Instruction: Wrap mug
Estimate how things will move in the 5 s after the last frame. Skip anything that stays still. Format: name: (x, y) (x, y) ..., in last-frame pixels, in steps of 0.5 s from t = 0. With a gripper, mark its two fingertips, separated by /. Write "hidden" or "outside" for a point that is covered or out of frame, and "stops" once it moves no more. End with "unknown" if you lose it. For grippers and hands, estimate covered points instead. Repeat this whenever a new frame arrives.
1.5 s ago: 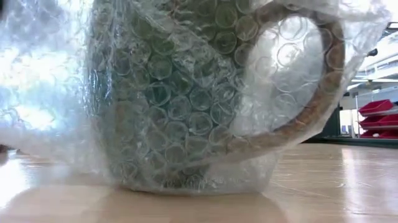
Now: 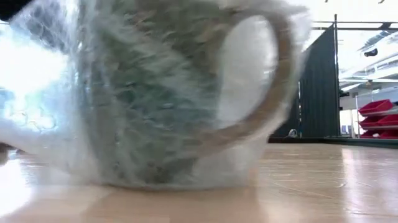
green ceramic mug: (167, 84) (148, 89) (142, 97) (138, 99) (138, 99) (138, 99) (137, 99) (131, 98) (151, 93) (156, 92) (156, 93)
bubble wrap sheet: (149, 85) (131, 85) (143, 85) (142, 87) (141, 90) (146, 89) (155, 87) (155, 81) (171, 88) (174, 88) (173, 85)
left gripper: (68, 53)/(78, 40) (78, 46)/(87, 34) (109, 22)/(118, 12) (99, 34)/(111, 25) (111, 38)/(124, 28) (122, 37)/(137, 28) (127, 39)/(140, 29) (100, 45)/(118, 33) (121, 29)/(137, 17) (115, 39)/(128, 27) (100, 58)/(110, 45)
right gripper: outside outside outside outside outside (168, 45)/(197, 48) outside (165, 37)/(190, 37) (185, 42)/(210, 47) (181, 42)/(203, 47) (169, 41)/(189, 44)

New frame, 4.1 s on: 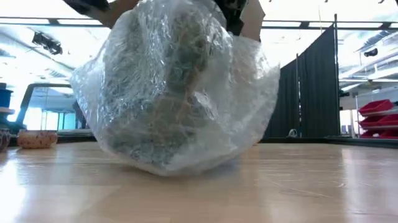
green ceramic mug: (157, 92) (156, 92) (156, 93) (171, 87) (179, 86) (181, 86) (186, 84) (193, 81) (199, 78) (197, 76) (203, 75)
bubble wrap sheet: (175, 90) (174, 87) (173, 84) (186, 86) (197, 86) (200, 84) (204, 83) (211, 82) (218, 81) (223, 81) (235, 81)
left gripper: (127, 25)/(143, 12) (112, 43)/(125, 31) (96, 61)/(106, 49) (122, 78)/(130, 66) (137, 80)/(144, 69) (142, 78)/(150, 67) (151, 78)/(159, 67) (159, 79)/(167, 68) (168, 80)/(175, 69) (167, 84)/(175, 73) (174, 89)/(182, 78)
right gripper: (190, 43)/(215, 50) (178, 42)/(200, 47) (167, 41)/(186, 44) (164, 35)/(183, 38) (169, 33)/(188, 36) (178, 34)/(197, 37) outside outside outside outside outside

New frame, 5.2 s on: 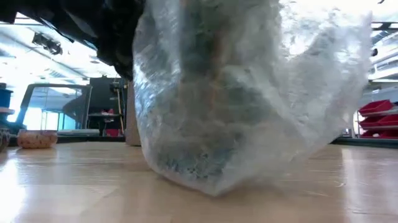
green ceramic mug: (208, 74) (196, 74) (196, 74) (191, 74) (179, 74) (175, 74) (174, 74) (173, 74) (179, 72) (170, 73) (162, 76)
bubble wrap sheet: (243, 81) (239, 82) (238, 82) (226, 82) (200, 82) (192, 82) (192, 82) (193, 81) (205, 79) (195, 79) (181, 80)
left gripper: (180, 90)/(188, 79) (165, 81)/(174, 69) (164, 80)/(173, 69) (159, 78)/(168, 66) (152, 73)/(161, 62) (149, 71)/(159, 61) (148, 71)/(158, 61) (148, 71)/(157, 61) (145, 60)/(154, 48) outside outside

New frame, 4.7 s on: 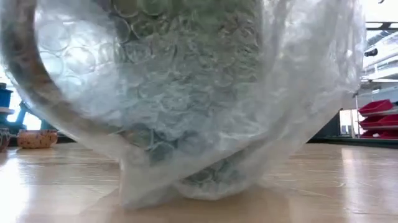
green ceramic mug: (162, 74) (162, 77) (163, 79) (157, 84) (155, 87) hidden hidden hidden hidden hidden hidden
bubble wrap sheet: (183, 79) (179, 80) (175, 82) (162, 85) (162, 87) hidden hidden hidden hidden hidden hidden
cardboard box: hidden hidden hidden hidden hidden (190, 74) (190, 74) (190, 74) (179, 74) (165, 74) (150, 74)
left gripper: outside outside outside outside outside outside (63, 6)/(67, 1) (108, 29)/(111, 24) (120, 38)/(123, 32) (121, 41)/(124, 36) (122, 43)/(125, 38)
right gripper: outside outside outside (161, 27)/(175, 22) (162, 43)/(177, 37) outside outside (219, 12)/(223, 9) (209, 20)/(215, 17) (194, 30)/(202, 28) (175, 37)/(184, 37)

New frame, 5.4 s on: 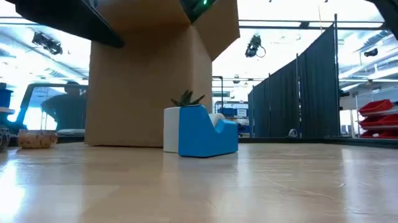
cardboard box: (151, 74) (150, 74) (147, 73) (150, 72) (174, 69) (239, 73) (274, 74) (267, 74) stops
left gripper: (121, 47)/(124, 43) (130, 12)/(133, 6) outside outside outside outside outside outside outside outside (185, 11)/(189, 4)
right gripper: (177, 37)/(187, 37) outside outside (174, 33)/(183, 33) (196, 28)/(205, 28) (261, 14)/(271, 14) outside outside outside outside outside

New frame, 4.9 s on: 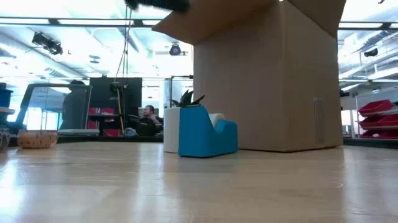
cardboard box: (266, 75) (267, 75) (269, 76) (270, 81) (271, 83) (272, 82) (274, 78) (275, 78) stops
left gripper: (185, 11)/(189, 4) outside outside (245, 28)/(248, 23) (216, 25)/(219, 21) (180, 33)/(181, 28) (192, 59)/(193, 56) (208, 45)/(210, 41) (224, 30)/(226, 26) (220, 8)/(223, 4) (184, 8)/(188, 6)
right gripper: outside outside outside outside outside (297, 16)/(304, 15) (295, 7)/(303, 6) (298, 7)/(306, 6) (300, 7)/(309, 6) (306, 9)/(316, 7) (309, 7)/(318, 6)

